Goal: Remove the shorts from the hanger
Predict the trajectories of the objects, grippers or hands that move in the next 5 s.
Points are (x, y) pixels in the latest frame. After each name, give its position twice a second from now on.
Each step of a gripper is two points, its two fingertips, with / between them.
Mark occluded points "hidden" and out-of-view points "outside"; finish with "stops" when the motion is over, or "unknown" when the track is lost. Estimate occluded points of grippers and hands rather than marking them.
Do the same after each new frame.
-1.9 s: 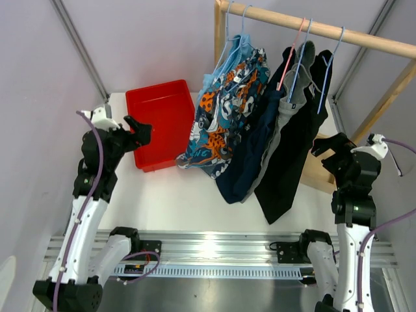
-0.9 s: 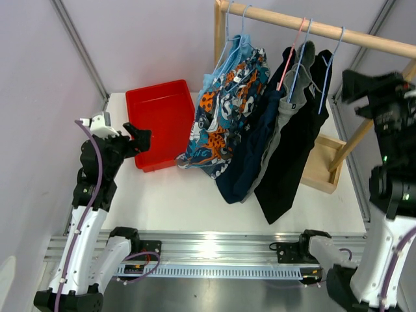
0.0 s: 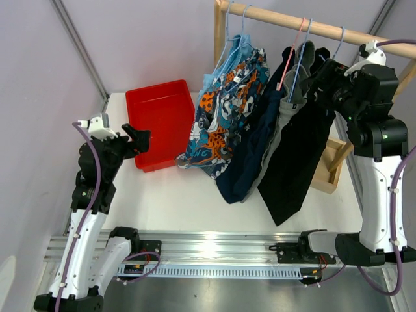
black shorts: (297, 140) (293, 139) (294, 139) (298, 138) (299, 138) (295, 138) (293, 136) (297, 131) (311, 131) (306, 149) (304, 151)
blue wire hanger: (331, 72) (328, 72) (330, 72) (331, 72) (330, 72) (329, 72) (325, 70) (335, 62) (356, 72) (341, 88) (340, 91)
robot's left gripper: (128, 136)/(148, 131) (128, 137)/(149, 132) (128, 137)/(149, 132) (129, 137)/(149, 132) (129, 138)/(149, 132) (129, 138)/(149, 132) (129, 137)/(149, 132) (174, 127)/(195, 134) (259, 157)/(274, 182) (309, 176)/(324, 205) (320, 187)/(320, 187)
robot's right gripper: (302, 83)/(324, 91) (305, 72)/(328, 80) (304, 79)/(328, 85) (307, 80)/(332, 86) (311, 80)/(336, 87) (317, 78)/(343, 86) (318, 84)/(318, 84) (324, 82)/(324, 82) (348, 86)/(348, 86) (333, 103)/(333, 103) (333, 106)/(333, 106)

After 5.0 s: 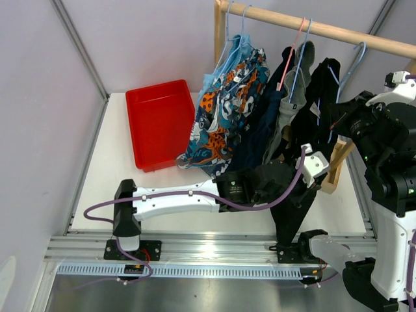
black shorts: (304, 151) (295, 164) (290, 168) (283, 180) (252, 211) (214, 205) (166, 168) (157, 130) (165, 142) stops
blue wire hanger: (340, 92) (337, 105) (343, 123) (354, 107) (358, 90) (355, 93) (353, 89) (349, 92) (345, 93) (351, 95) (349, 95)
robot's left gripper: (320, 186)/(320, 186) (286, 224)/(286, 224) (293, 213)/(293, 213) (287, 179)/(287, 179) (231, 226)/(231, 226) (188, 171)/(188, 171) (140, 111)/(140, 111) (143, 50)/(143, 50) (146, 70)/(170, 68) (122, 106)/(150, 102) (133, 143)/(158, 140)
robot's right gripper: (333, 106)/(333, 106) (339, 95)/(339, 95) (344, 115)/(344, 115) (371, 104)/(371, 104) (359, 69)/(359, 69) (353, 93)/(353, 93) (335, 98)/(360, 114) (331, 116)/(355, 132) (336, 122)/(361, 133) (305, 73)/(325, 80) (287, 76)/(299, 80)

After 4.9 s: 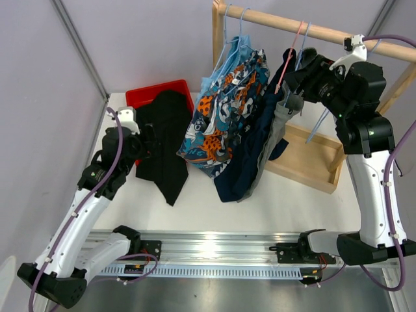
grey shorts: (279, 122) (279, 122) (280, 122) (288, 122) (309, 124) (308, 133) (306, 138) (304, 142) (293, 157) (280, 162) (250, 196)
navy shorts: (252, 133) (252, 133) (253, 133) (256, 134) (259, 133) (261, 133) stops
blue wire hanger: (348, 94) (356, 97) (353, 97) (355, 97) (359, 97) (356, 97) (355, 97) (354, 97) (354, 97) (358, 97) (358, 97)
blue wire hanger: (296, 66) (296, 66) (297, 66) (304, 66) (330, 61) (330, 73) (327, 81) (327, 89) (328, 115) (346, 124) (336, 101)
robot's left gripper: (132, 142)/(158, 140) (135, 145)/(160, 143) (136, 145)/(160, 143) (160, 139)/(185, 145) (250, 140)/(268, 164) (297, 166)/(312, 194) (316, 172)/(316, 172) (301, 200)/(301, 200) (286, 230)/(286, 230) (286, 147)/(286, 147) (243, 220)/(243, 220)
robot's right gripper: (287, 75)/(299, 79) (288, 82)/(296, 85) (288, 81)/(291, 82) (300, 82)/(300, 82) (332, 74)/(332, 74) (327, 87)/(327, 87) (324, 92)/(324, 92) (325, 94)/(325, 94) (332, 106)/(332, 106) (368, 117)/(368, 117) (354, 75)/(354, 75)

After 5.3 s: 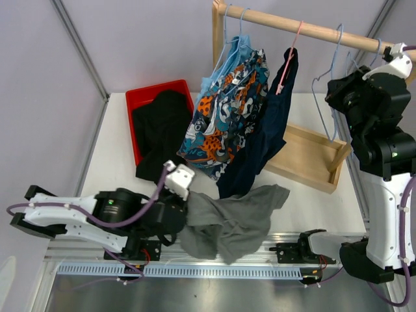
grey shorts: (229, 220) (186, 179) (158, 121) (167, 128) stops
navy shorts: (261, 129) (261, 126) (261, 124) (261, 123) (261, 123) (261, 123) (265, 124) (269, 124) (273, 126) (277, 131) (277, 137)
blue wire hanger: (359, 97) (360, 97) (361, 97) (356, 97) (349, 97) (348, 95) (349, 96) (351, 98) (353, 99) stops
blue wire hanger: (329, 86) (333, 94) (330, 92) (326, 92) (325, 92) (323, 90) (318, 90) (320, 91) (329, 93) (335, 95) (332, 95)
pink wire hanger: (288, 60) (287, 60) (285, 60) (285, 60) (285, 60) (285, 60) (285, 60) (291, 57) (302, 55) (304, 61) (300, 77)
robot's left gripper: (189, 194)/(189, 194) (143, 134)/(143, 134) (132, 48)/(132, 48) (139, 84)/(162, 81) (122, 118)/(149, 115) (130, 148)/(155, 147) (131, 147)/(156, 145) (162, 137)/(185, 145) (253, 147)/(269, 167) (276, 151)/(278, 154) (268, 192)/(268, 192)
robot's right gripper: (334, 83)/(334, 83) (326, 99)/(349, 114) (323, 121)/(346, 136) (326, 126)/(349, 135) (291, 80)/(311, 86) (270, 69)/(289, 76) (272, 75)/(272, 75) (283, 68)/(283, 68) (287, 71)/(287, 71) (291, 78)/(291, 78) (289, 83)/(289, 83)

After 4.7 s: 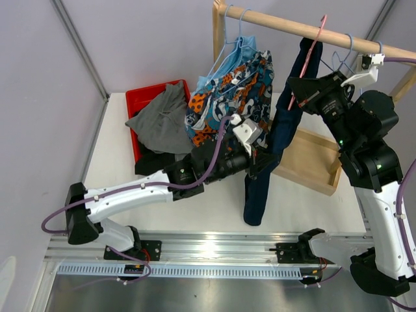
navy shorts: (278, 132) (276, 142) (278, 146) (262, 165) (228, 173) (177, 164) (149, 143) (155, 138) stops
blue wire hanger: (338, 95) (327, 94) (327, 93) (328, 93) (327, 94) (327, 95) (328, 94) (330, 96) (330, 95) (329, 93) (322, 91)
pink wire hanger: (306, 62) (295, 91) (303, 109) (289, 102) (297, 84) (298, 89) (298, 75) (304, 82) (303, 83) (297, 83) (293, 81)
robot's left gripper: (277, 156)/(277, 156) (262, 207)/(262, 207) (274, 164)/(274, 164) (253, 158)/(253, 158) (202, 176)/(202, 176) (135, 120)/(135, 120) (135, 63)/(135, 63) (140, 73)/(163, 70) (125, 120)/(151, 117) (134, 144)/(158, 143) (134, 144)/(158, 142)
robot's right gripper: (291, 79)/(291, 79) (290, 83)/(290, 83) (295, 99)/(295, 99) (281, 98)/(281, 98) (295, 75)/(295, 75) (291, 87)/(294, 93) (285, 106)/(297, 120) (277, 106)/(287, 111) (229, 64)/(244, 67) (213, 59)/(227, 63) (214, 63)/(215, 64)

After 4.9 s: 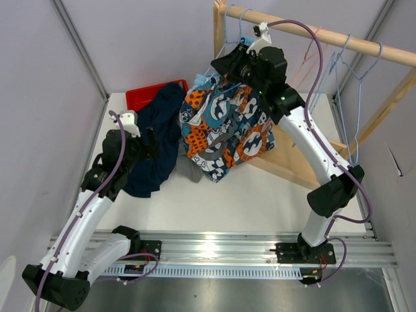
orange and teal patterned shorts: (228, 120) (230, 120) (231, 120) (231, 120) (231, 121) (236, 115) (251, 115) (259, 114) (264, 112) (258, 140) (253, 152)
blue wire hanger: (356, 103) (352, 99) (351, 95) (349, 93) stops
pink wire hanger: (293, 81) (292, 81) (292, 80) (290, 78) (294, 78) (294, 77) (297, 79) (298, 80) (300, 83) (302, 86) (302, 86)
blue wire hanger: (233, 64) (236, 65) (237, 66) (237, 66) (236, 66) (247, 61) (271, 60) (274, 60) (275, 63) (269, 75) (259, 79)
robot's left gripper: (134, 144)/(158, 142) (134, 144)/(158, 142) (134, 144)/(158, 142) (134, 144)/(158, 142) (134, 144)/(159, 142) (139, 142)/(164, 142) (196, 122)/(217, 140) (227, 132)/(233, 143) (236, 143)/(236, 143) (227, 197)/(227, 197) (240, 163)/(240, 163)
robot's right gripper: (213, 63)/(215, 64) (218, 65)/(222, 66) (227, 60)/(231, 61) (223, 62)/(235, 66) (222, 66)/(225, 67) (229, 68)/(229, 68) (259, 60)/(259, 60) (257, 63)/(257, 63) (260, 67)/(260, 67) (263, 68)/(263, 68) (252, 70)/(252, 70)

